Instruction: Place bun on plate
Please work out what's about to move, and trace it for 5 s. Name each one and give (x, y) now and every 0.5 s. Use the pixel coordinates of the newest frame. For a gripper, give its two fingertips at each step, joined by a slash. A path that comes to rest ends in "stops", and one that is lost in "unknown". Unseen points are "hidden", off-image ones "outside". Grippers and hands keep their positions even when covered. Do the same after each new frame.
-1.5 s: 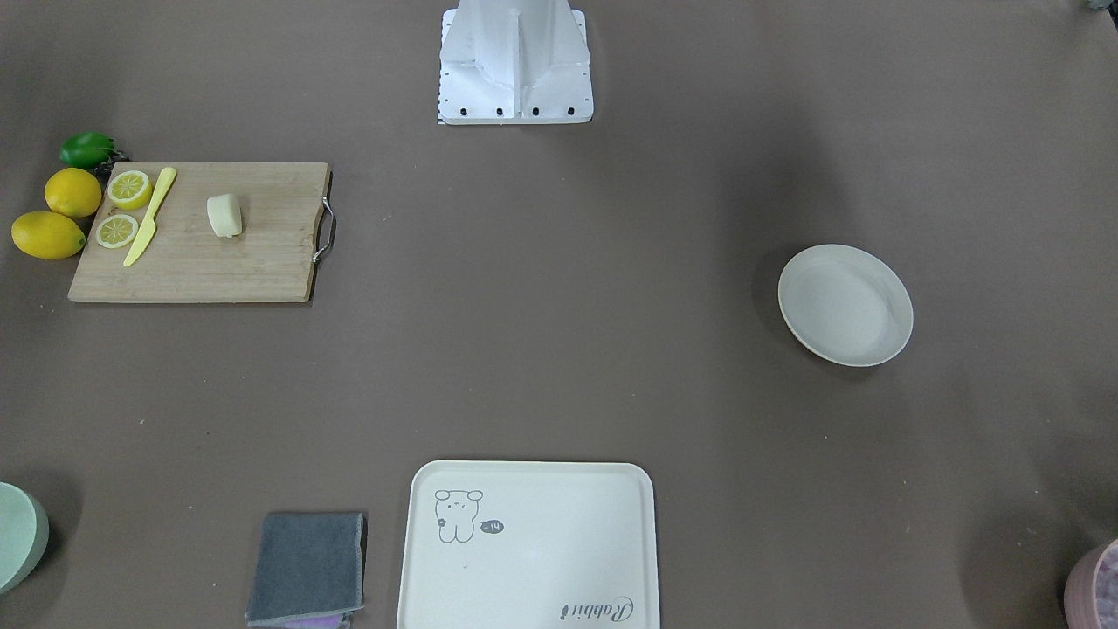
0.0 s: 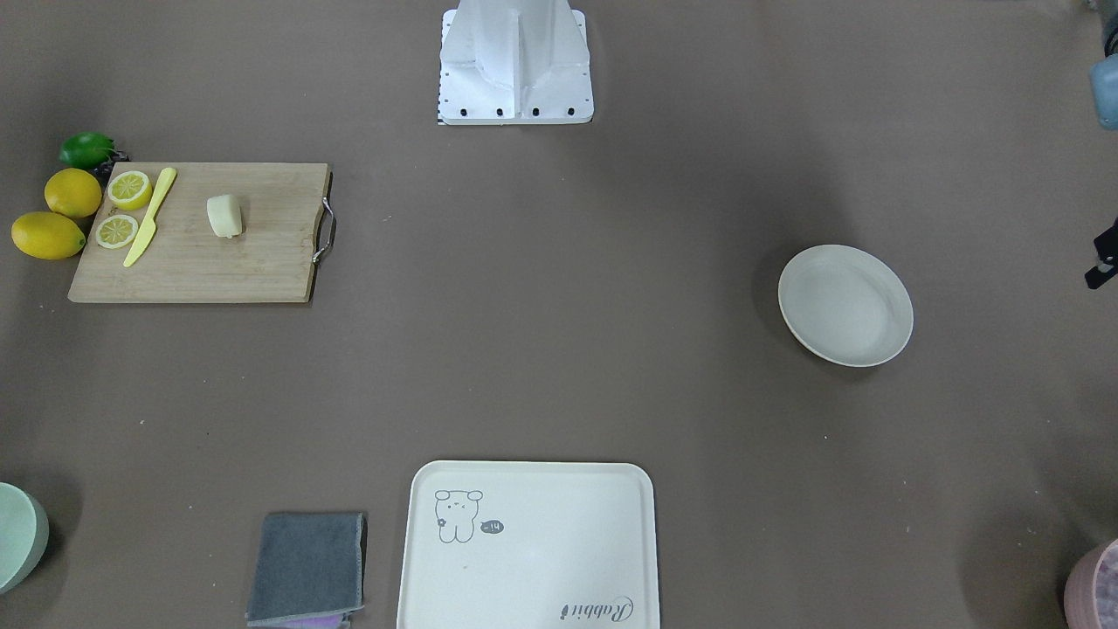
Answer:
round white plate: (845, 306) (845, 306) (845, 306) (845, 306) (843, 303) (841, 300) (818, 303) (753, 304) (656, 290) (559, 276) (496, 268)
robot's left gripper: outside/(1094, 283) (1049, 320)/(985, 306) (970, 334)/(917, 321) (946, 324)/(903, 311) (925, 314)/(898, 304) (908, 307)/(901, 305) (889, 303)/(887, 303) (780, 302)/(778, 301) (632, 287)/(630, 287) (572, 254)/(570, 254) (569, 247)/(560, 246)
robot's right gripper: outside outside outside outside outside outside outside outside outside outside (3, 254)/outside

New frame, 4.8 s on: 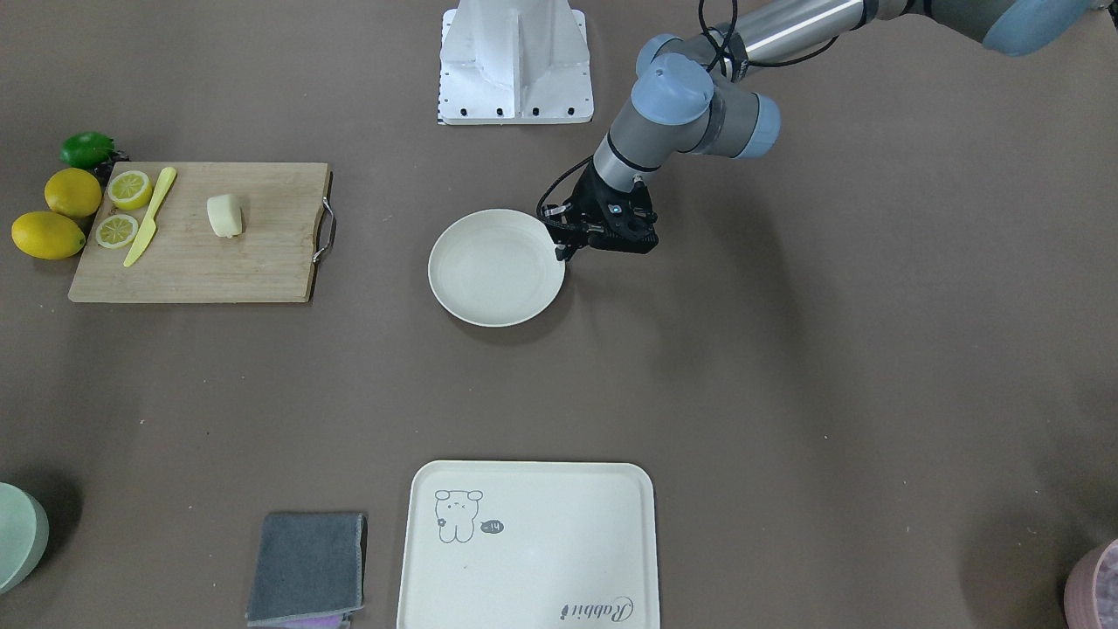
small white bun: (224, 215) (224, 215) (224, 215) (224, 215) (224, 215) (224, 215) (224, 215) (224, 215) (224, 215) (230, 219) (308, 238)
robot's left gripper: (566, 247)/(563, 247) (616, 256)/(576, 252) (819, 266)/(751, 265) (1086, 263)/(996, 258) outside/(1078, 255) outside/(1068, 253) outside/(1064, 251) stops
robot's right gripper: outside (81, 248)/(6, 255) (202, 233)/(134, 235) (251, 217)/(186, 222) (248, 207)/(184, 215) (228, 216)/(166, 225) (236, 215)/(176, 225) (243, 208)/(184, 219) (243, 212)/(192, 221) (239, 220)/(228, 222) (320, 242)/(313, 243)

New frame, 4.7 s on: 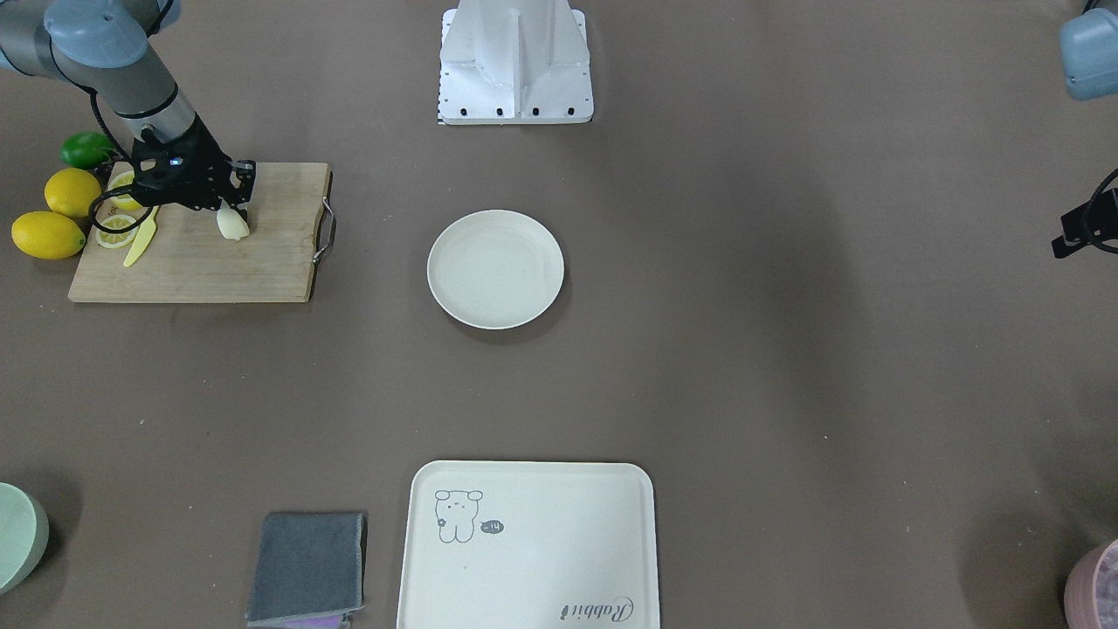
small white bun: (232, 220) (355, 248) (469, 274) (482, 267) (489, 260) (462, 259) stops
robot's left gripper: outside/(1060, 251) outside/(1060, 252) outside/(1057, 255) outside/(1057, 257) outside/(1058, 255) outside/(1079, 254) outside outside stops
robot's right gripper: (257, 227)/(250, 228) (361, 249)/(353, 249) (471, 277)/(465, 277) (510, 268)/(475, 268) (524, 257)/(464, 258) (517, 254)/(454, 255) (447, 265)/(378, 270) (294, 297)/(210, 305) (1, 267)/outside outside outside

